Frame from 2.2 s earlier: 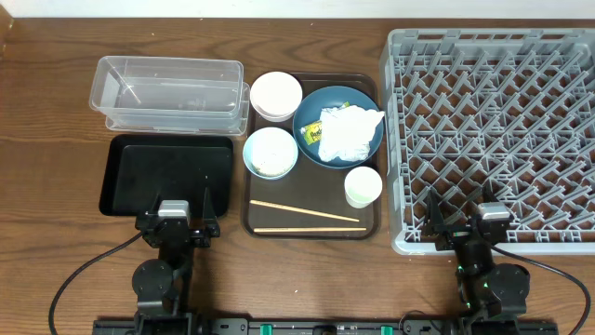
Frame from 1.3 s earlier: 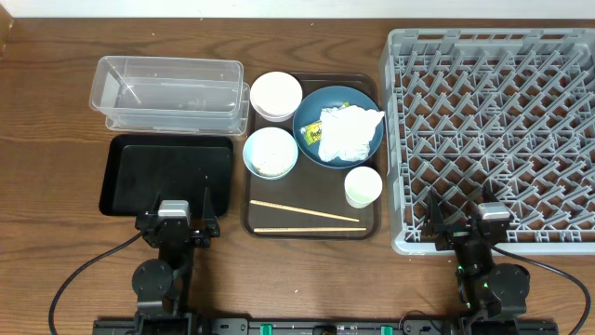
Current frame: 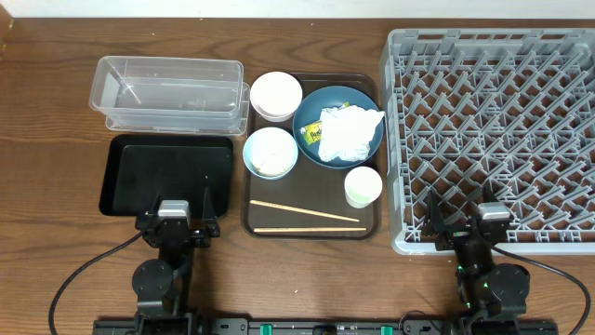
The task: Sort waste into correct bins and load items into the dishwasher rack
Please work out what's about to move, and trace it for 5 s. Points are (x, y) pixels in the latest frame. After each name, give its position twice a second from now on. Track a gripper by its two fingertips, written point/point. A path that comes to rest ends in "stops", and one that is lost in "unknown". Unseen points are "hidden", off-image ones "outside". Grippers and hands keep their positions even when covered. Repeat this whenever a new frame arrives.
crumpled white napkin: (348, 132) (348, 132) (348, 132) (348, 132) (348, 132) (348, 132) (348, 132) (348, 132) (348, 132) (347, 129) (341, 112)
robot's left gripper: (162, 190)/(207, 190) (162, 190)/(207, 190) (163, 189)/(208, 190) (152, 150)/(200, 150) (151, 96)/(201, 97) (237, 68)/(279, 81) (306, 73)/(342, 94) (321, 101)/(349, 124) (320, 116)/(347, 138) (328, 122)/(341, 132) (333, 126)/(334, 127)
robot's right gripper: (430, 191)/(481, 187) (436, 188)/(488, 187) (443, 182)/(497, 180) (442, 180)/(500, 174) (450, 136)/(512, 127) (433, 119)/(488, 108) (427, 126)/(480, 114) (427, 133)/(479, 122) stops

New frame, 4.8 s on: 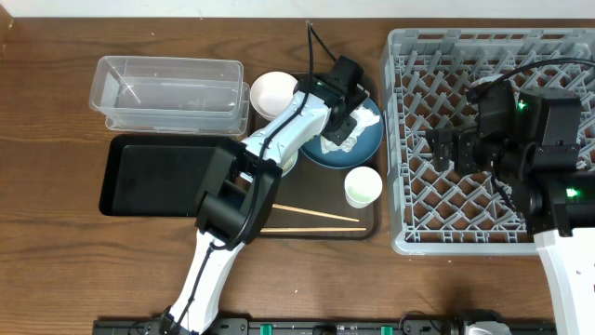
crumpled white napkin: (347, 127) (332, 90) (228, 90) (181, 96) (174, 99) stops
yellow-green snack wrapper: hidden (328, 123) (328, 123) (328, 123) (328, 123) (328, 123) (329, 125) (330, 128) (329, 128) (303, 67) (210, 85)
robot's left gripper: (334, 127)/(335, 127) (315, 84)/(316, 84) (205, 58)/(206, 58) (165, 99)/(190, 85) (185, 63)/(221, 56) (300, 92)/(327, 111) (319, 118)/(339, 140) (322, 122)/(336, 138) (328, 130)/(329, 131) (293, 68)/(294, 69) (189, 72)/(195, 71)

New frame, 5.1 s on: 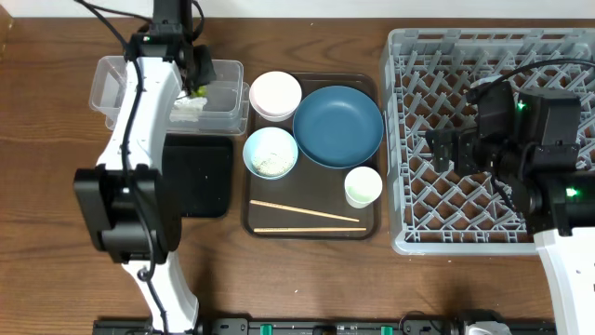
yellow-green snack wrapper: (192, 88) (202, 100) hidden (202, 100) (202, 100) (202, 100) (202, 100) (202, 100) hidden hidden hidden
white cup: (363, 187) (363, 187) (363, 187) (363, 187) (363, 187) (362, 187) (361, 187) (339, 145) (325, 116) stops
robot's left gripper: (184, 78)/(200, 75) (186, 86)/(214, 79) (248, 111)/(278, 110) (316, 167)/(345, 173) (328, 172)/(354, 178) (328, 179)/(343, 181) (346, 184)/(347, 184) (317, 145)/(318, 145) (307, 121)/(307, 120) stops
robot's right gripper: (426, 134)/(479, 124) (423, 135)/(474, 124) (423, 133)/(474, 122) (422, 134)/(473, 122) (418, 135)/(467, 123) (417, 137)/(466, 126) (414, 139)/(462, 126) (379, 133)/(409, 119) (357, 128)/(369, 111) (331, 133)/(339, 104) (328, 129)/(337, 106)

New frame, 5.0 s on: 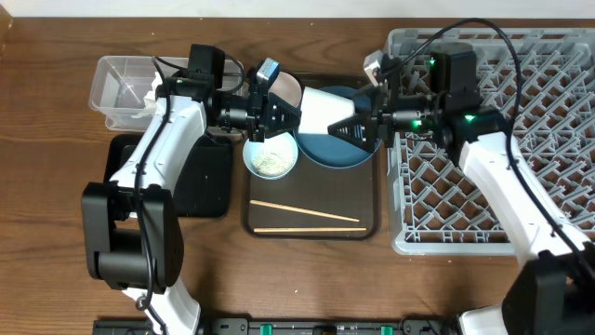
white cup: (326, 112) (322, 110) (364, 94) (412, 99) (468, 136) (475, 178) (475, 192) (472, 200) (467, 202) (462, 202) (457, 203)
robot's left gripper: (307, 120)/(308, 119) (306, 119)/(306, 118) (307, 122)/(308, 116) (305, 124)/(308, 117) (289, 127)/(297, 121) (234, 128)/(252, 126) (220, 132)/(239, 130) stops
robot's right gripper: (328, 129)/(337, 106) (329, 123)/(332, 107) (342, 115)/(344, 102) (417, 105)/(429, 107) (468, 147)/(492, 153) (470, 176)/(495, 183) (469, 191)/(494, 198) (469, 193)/(495, 200) (464, 196)/(490, 201) (452, 203)/(477, 209) (441, 200)/(491, 213)

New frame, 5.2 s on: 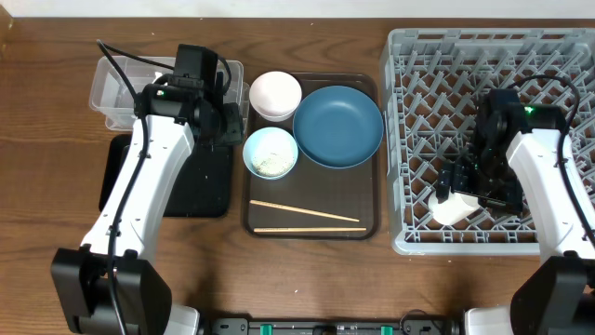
dark blue plate: (338, 127) (338, 127) (338, 127) (338, 127) (338, 127) (337, 128) (331, 128) (324, 134) (348, 105) (403, 71) (549, 32)
light blue bowl of rice: (271, 154) (271, 154) (271, 154) (271, 154) (271, 154) (271, 154) (270, 162) (269, 185) stops
robot's left gripper: (219, 133)/(238, 131) (219, 134)/(238, 131) (214, 127)/(235, 125) (205, 131)/(235, 128) (200, 131)/(240, 128) stops
robot's right gripper: (441, 200)/(491, 213) (457, 130)/(505, 142) (358, 109)/(397, 109) (324, 134)/(349, 132) (340, 154)/(362, 156) (349, 164)/(368, 167) (364, 154)/(370, 155) (367, 141)/(367, 141) (375, 102)/(375, 102) (458, 60)/(458, 60) outside

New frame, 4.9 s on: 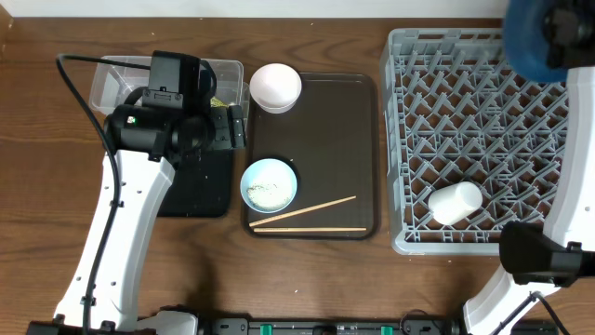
dark blue plate: (549, 30) (551, 43) (554, 56) (555, 65) (555, 73) (550, 78) (546, 82) (541, 86) stops
robot's right gripper: outside outside outside outside outside (585, 28)/(585, 28) (535, 55)/(565, 34) (503, 53)/(554, 25) (421, 16)/outside (319, 53)/(353, 48) (292, 78)/(315, 78)

